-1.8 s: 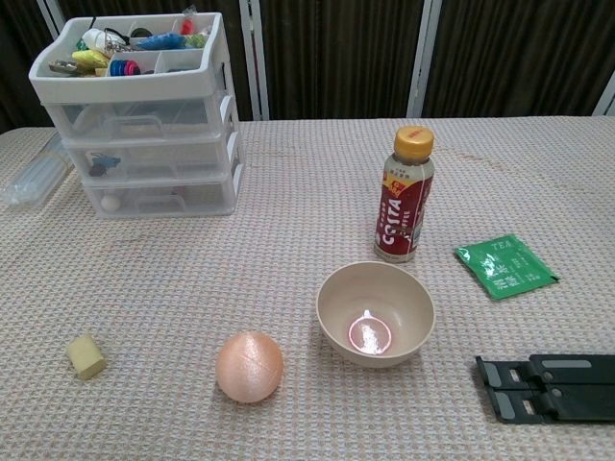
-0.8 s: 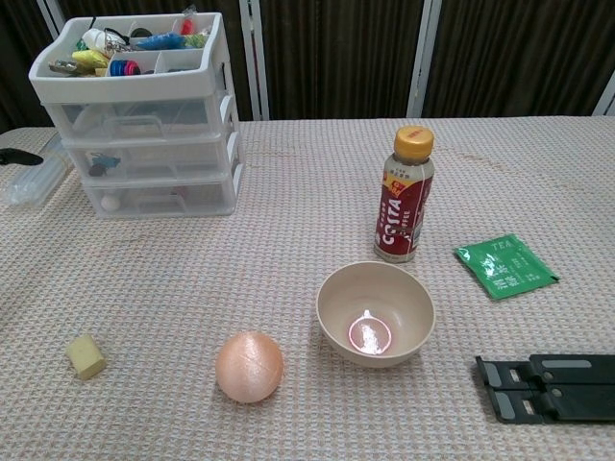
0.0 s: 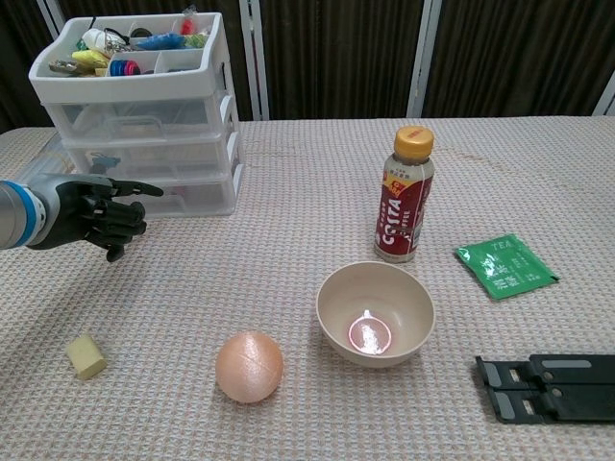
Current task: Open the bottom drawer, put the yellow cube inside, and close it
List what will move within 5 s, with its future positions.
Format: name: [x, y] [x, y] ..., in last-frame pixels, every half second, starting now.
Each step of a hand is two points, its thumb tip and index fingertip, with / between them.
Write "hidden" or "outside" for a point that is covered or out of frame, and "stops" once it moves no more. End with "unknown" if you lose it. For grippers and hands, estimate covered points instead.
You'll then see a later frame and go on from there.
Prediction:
clear plastic drawer: [165, 186] [165, 186] [165, 186] [165, 186] [165, 186] [167, 186] [170, 188] [170, 193] [169, 196] stops
five-fingered robot hand: [111, 258]/[161, 192] [121, 260]/[161, 197] [126, 264]/[159, 206] [139, 265]/[166, 210] [151, 260]/[176, 210] [161, 257]/[186, 210] [163, 260]/[191, 211] [154, 278]/[193, 222] [105, 272]/[168, 209] [53, 246]/[134, 190] [43, 247]/[126, 205]

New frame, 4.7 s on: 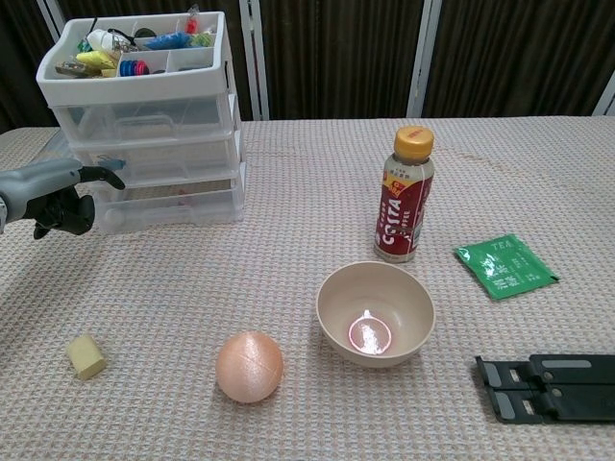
yellow cube: [86, 356] [86, 356] [86, 356] [86, 356] [86, 356] [86, 356] [86, 356] [94, 352] [109, 288] [139, 235] [174, 214]
clear plastic drawer: [169, 196] [168, 202] [166, 220] [162, 228] stops
five-fingered robot hand: [37, 237]/[123, 187] [45, 252]/[128, 215] [41, 266]/[125, 237] [76, 276]/[117, 217] [66, 306]/[105, 239] [36, 357]/[90, 302] [56, 375]/[111, 323] [82, 364]/[107, 342] [99, 299]/[119, 278] [121, 236]/[144, 209] [117, 214]/[148, 188]

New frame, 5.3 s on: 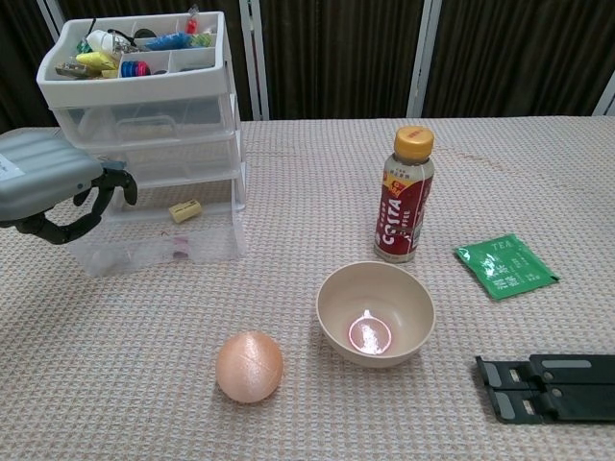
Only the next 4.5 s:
yellow cube: [185, 210] [185, 210] [185, 210] [185, 209] [188, 202] [191, 190] hidden hidden hidden hidden
clear plastic drawer: [161, 230] [161, 230] [161, 230] [161, 229] [160, 221] [164, 207] [168, 193] [170, 185] stops
five-fingered robot hand: [97, 219]/[132, 203] [74, 250]/[114, 211] [91, 273]/[136, 236] [105, 277]/[149, 240] [105, 273]/[146, 229] [109, 259]/[148, 208] [119, 243]/[152, 192] [122, 238]/[151, 185] [107, 240]/[141, 173] [25, 240]/[86, 108]

